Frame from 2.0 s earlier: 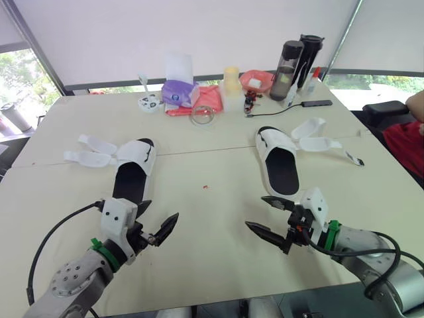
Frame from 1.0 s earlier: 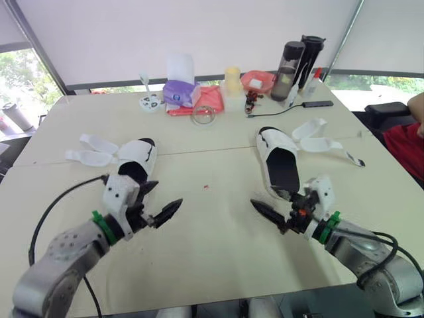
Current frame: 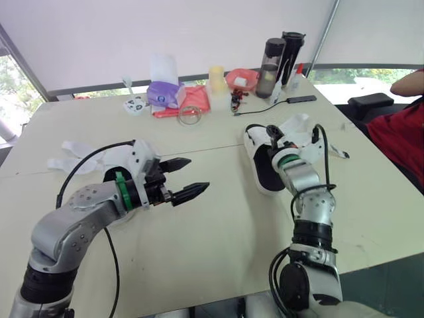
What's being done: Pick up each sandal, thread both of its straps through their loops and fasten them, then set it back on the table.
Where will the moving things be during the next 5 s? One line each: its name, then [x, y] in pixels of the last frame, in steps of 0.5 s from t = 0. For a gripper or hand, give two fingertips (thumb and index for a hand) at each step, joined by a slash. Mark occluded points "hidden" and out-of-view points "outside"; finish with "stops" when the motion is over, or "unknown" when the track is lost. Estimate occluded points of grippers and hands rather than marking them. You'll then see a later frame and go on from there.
white sandal with black insole: [268, 156] [267, 156] [262, 163] [249, 181] [246, 203] [247, 209] [251, 209] [249, 205] stops
left gripper: [192, 160]/[210, 183] [190, 159]/[209, 180] [189, 162]/[208, 184] [193, 173]/[209, 197] [194, 178]/[209, 204] [195, 181]/[209, 206] [191, 186]/[207, 210] [199, 203]/[202, 207] [208, 206]/[211, 211] [214, 209]/[218, 213] [216, 209]/[220, 214]
right gripper: [269, 126]/[268, 139] [264, 129]/[265, 138] [250, 142]/[253, 149] [225, 171]/[228, 177] [220, 200]/[223, 204] [218, 207]/[222, 210] [231, 203]/[235, 207] [253, 170]/[257, 174] [255, 161]/[260, 166] [239, 150]/[248, 156] [233, 138]/[241, 151]

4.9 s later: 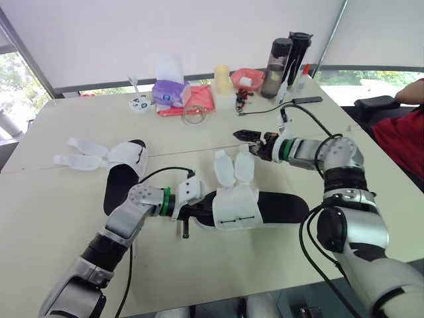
left gripper: [215, 209]/[219, 214] [217, 209]/[221, 214] [219, 209]/[223, 215] [220, 210]/[224, 215] [220, 210]/[224, 215] [224, 211]/[228, 216] stops
right gripper: [233, 134]/[242, 148] [232, 153]/[237, 162] [230, 172]/[232, 175] [257, 189]/[253, 202] [284, 207]/[274, 228] [261, 229]/[255, 244] [257, 225]/[251, 240] [270, 234]/[263, 248] [256, 227]/[251, 233] [253, 213]/[251, 215] [254, 185]/[251, 187]

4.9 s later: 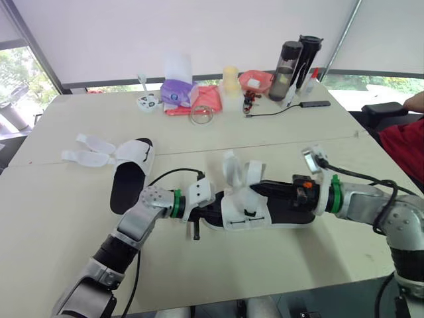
right gripper: [252, 184]/[249, 186] [261, 187]/[257, 191] [262, 190]/[258, 193] [261, 191]/[258, 194] [260, 193]/[257, 196] [256, 201]/[254, 203] [254, 205]/[251, 208] [254, 204]/[251, 206] [254, 203]/[252, 205] [254, 205]/[252, 208] [254, 207]/[252, 210]

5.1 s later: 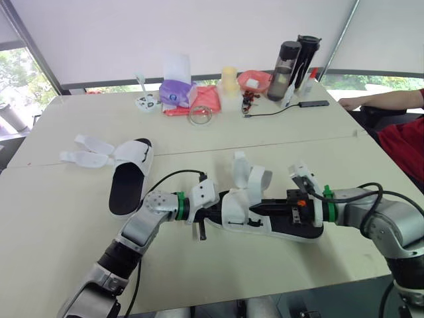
white sandal with black insole: [260, 211] [261, 212] [261, 212] [262, 213] [262, 213] [262, 213] [262, 209] [263, 214] [265, 216] [268, 221] [272, 228]
right gripper: [252, 206]/[249, 209] [255, 216]/[250, 222] [264, 213]/[251, 228] [270, 216]/[262, 238] [264, 237]/[254, 260] [262, 230]/[253, 250] [253, 228]/[246, 237] [252, 248]/[250, 252] [250, 282]/[248, 285] [251, 295]/[248, 299] [253, 271]/[250, 274]
human hand: [346, 109]/[339, 105] [343, 107]/[339, 104] [343, 107]/[338, 103] [361, 115]/[355, 112] [419, 133]/[408, 132] [423, 132]/[419, 127] outside outside outside outside outside

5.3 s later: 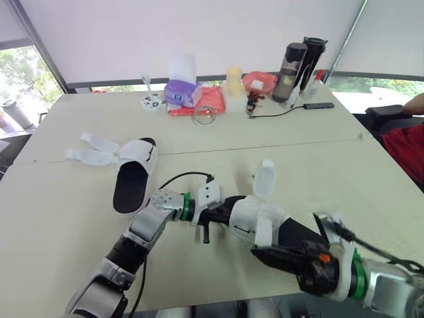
white sandal with black insole: [273, 228] [276, 228] [277, 226] [278, 225] [280, 224] [280, 224] [280, 222] [280, 221] [280, 221] [281, 224] [282, 225]
left gripper: [236, 215]/[238, 220] [237, 218]/[239, 223] [239, 221]/[241, 226] [240, 224]/[242, 229] [242, 226]/[243, 231] [242, 225]/[244, 231] [242, 224]/[244, 229] [242, 223]/[244, 228] stops
right gripper: [253, 247]/[250, 250] [252, 207]/[249, 209] [262, 198]/[254, 204] [272, 189]/[260, 199] [277, 183]/[264, 194] [269, 187]/[265, 191] [276, 178]/[273, 181] [283, 171]/[281, 173] [280, 182]/[277, 184] [279, 191]/[276, 193] [279, 186]/[275, 188]

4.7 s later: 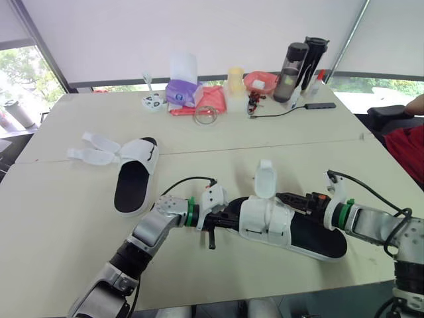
right gripper: [278, 193]/[276, 195] [279, 181]/[274, 183] [280, 169]/[273, 171] [267, 158]/[272, 164] [256, 158]/[261, 163] [257, 151]/[260, 154] [260, 180]/[260, 189] [263, 218]/[258, 234] [264, 249]/[256, 270] [258, 249]/[252, 262] [252, 250]/[248, 255]

